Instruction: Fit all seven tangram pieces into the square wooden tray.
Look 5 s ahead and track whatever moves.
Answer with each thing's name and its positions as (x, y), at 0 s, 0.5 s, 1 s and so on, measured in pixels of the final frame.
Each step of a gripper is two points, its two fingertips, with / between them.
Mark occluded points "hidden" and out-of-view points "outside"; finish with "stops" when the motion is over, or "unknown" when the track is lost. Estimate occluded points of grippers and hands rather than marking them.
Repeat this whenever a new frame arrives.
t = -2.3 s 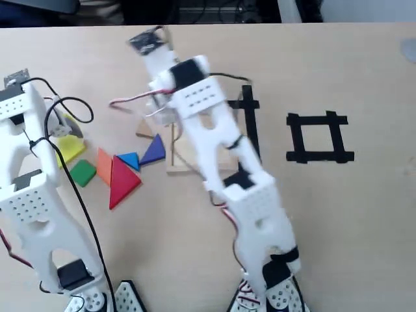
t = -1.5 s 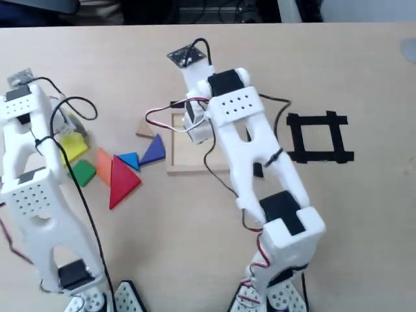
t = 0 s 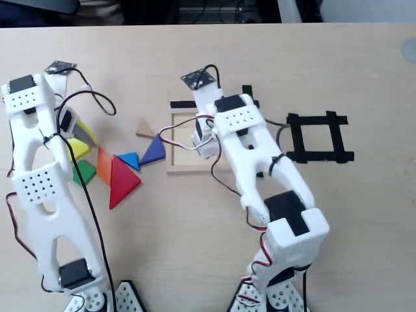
yellow large triangle: (70, 146) (64, 146) (59, 146) (54, 145) (49, 145) (47, 144) (45, 143) (43, 141) (40, 135) (47, 130) (47, 119)
left gripper: (98, 147)/(62, 155) (91, 149)/(57, 155) (84, 151)/(51, 155) (79, 152)/(46, 155) (76, 152)/(44, 154) (72, 149)/(41, 152) (70, 147)/(41, 150) (65, 142)/(39, 146) (55, 138)/(40, 141) (60, 137)/(47, 138) (59, 127)/(47, 127)
right gripper: (211, 155)/(218, 151) (211, 155)/(218, 151) (211, 155)/(218, 151) (211, 155)/(218, 151) (211, 155)/(218, 151) (211, 155)/(218, 152) (210, 157)/(218, 154) (207, 159)/(215, 156) (207, 159)/(215, 156) (210, 158)/(218, 154) (241, 143)/(249, 141)

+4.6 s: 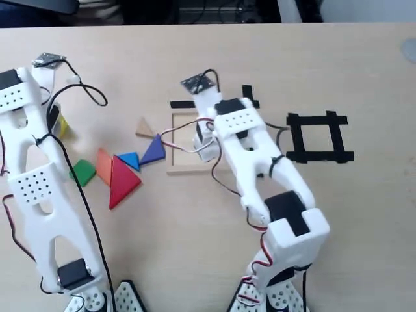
yellow large triangle: (48, 129) (47, 117) (107, 93) (181, 122) (191, 133) (201, 145) (206, 154) (206, 161) (206, 167) stops
left gripper: (62, 136)/(48, 137) (58, 125)/(47, 125) (120, 104)/(109, 101) (191, 132)/(181, 128) (199, 142)/(189, 137) (207, 152)/(197, 146) (209, 155)/(196, 147) (208, 154)/(190, 143) (188, 145)/(164, 135) (107, 123)/(75, 128) (74, 170)/(46, 179)
right gripper: (211, 157)/(218, 154) (249, 139)/(257, 138) (281, 149)/(289, 149) (320, 153)/(328, 155) (323, 153)/(330, 155) (325, 153)/(333, 155) (325, 153)/(333, 155) (323, 154)/(331, 156) (313, 152)/(321, 154) (267, 149)/(274, 147) (214, 167)/(221, 163)

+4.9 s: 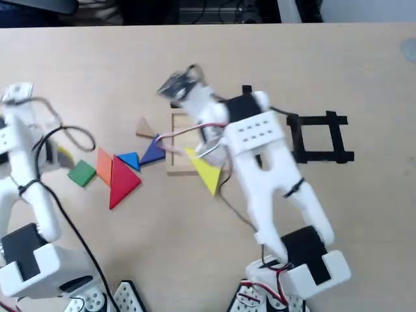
yellow large triangle: (206, 167) (206, 167) (205, 167) (204, 165) (204, 161) (205, 155) (205, 153) (205, 151) (204, 150) (201, 153) (200, 154)
left gripper: (73, 166)/(46, 174) (76, 189)/(49, 196) (80, 192)/(53, 199) (82, 194)/(56, 201) stops
right gripper: (215, 162)/(222, 158) (207, 188)/(214, 183) (204, 193)/(210, 188) (203, 196)/(209, 191) (212, 186)/(218, 181) (216, 171)/(222, 166) (216, 161)/(223, 157) (217, 152)/(223, 147) (217, 144)/(223, 140) (215, 144)/(221, 140) (211, 135)/(218, 131)

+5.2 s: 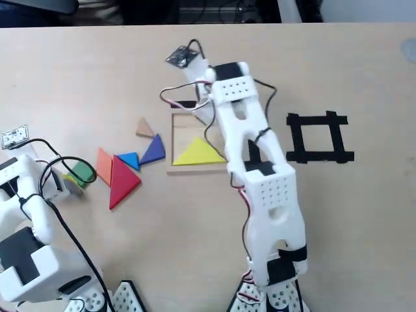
left gripper: (82, 194)/(56, 201) (82, 194)/(56, 201) (82, 194)/(56, 201) (82, 194)/(56, 201) (68, 187)/(42, 197) (82, 179)/(55, 191) (101, 179)/(72, 186) (129, 185)/(98, 184) (141, 187)/(110, 184) (142, 185)/(110, 182) (142, 180)/(108, 178)
right gripper: (209, 125)/(216, 122) (200, 133)/(207, 129) (199, 138)/(206, 134) (196, 133)/(203, 129) (194, 117)/(202, 113) (216, 145)/(224, 142) (229, 168)/(237, 164) (228, 185)/(235, 181) (226, 193)/(234, 189) stops

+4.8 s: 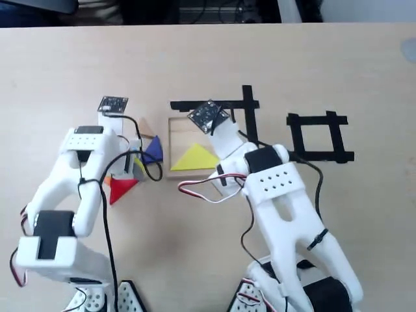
red large triangle: (122, 178) (121, 175) (119, 180) (118, 184) (119, 185) (118, 187) (117, 189) stops
left gripper: (142, 181)/(109, 179) (141, 177)/(107, 175) (139, 183)/(104, 179) (139, 185)/(104, 181) (141, 186)/(105, 181) (137, 188)/(106, 181) (134, 187)/(107, 180) (137, 189)/(104, 179) (138, 192)/(102, 183) (136, 199)/(103, 191) (137, 203)/(105, 196)

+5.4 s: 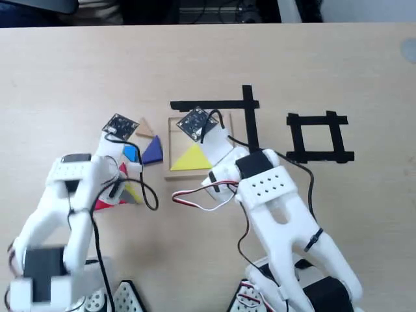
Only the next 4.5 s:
red large triangle: (116, 190) (117, 191) (119, 191) (118, 192) (118, 192) (118, 192) (118, 192) (116, 189) (127, 185) (124, 184)
dark blue medium triangle: (152, 153) (152, 153) (152, 153) (152, 153) hidden hidden (152, 153) (152, 153) (151, 159) (151, 161)
left gripper: (138, 204)/(105, 197) (137, 200)/(103, 191) (137, 203)/(101, 190) (130, 189)/(96, 182) (99, 191)/(68, 194) (66, 211)/(40, 222) (44, 235)/(23, 252) (44, 235)/(23, 252) (64, 224)/(40, 246) (76, 223)/(52, 241)
right gripper: (220, 198)/(228, 194) (220, 198)/(228, 194) (216, 198)/(224, 194) (191, 197)/(198, 192) (157, 195)/(163, 190) (130, 196)/(135, 190) (109, 200)/(114, 193) (107, 195)/(112, 189) (110, 180)/(116, 174) (113, 185)/(119, 180)

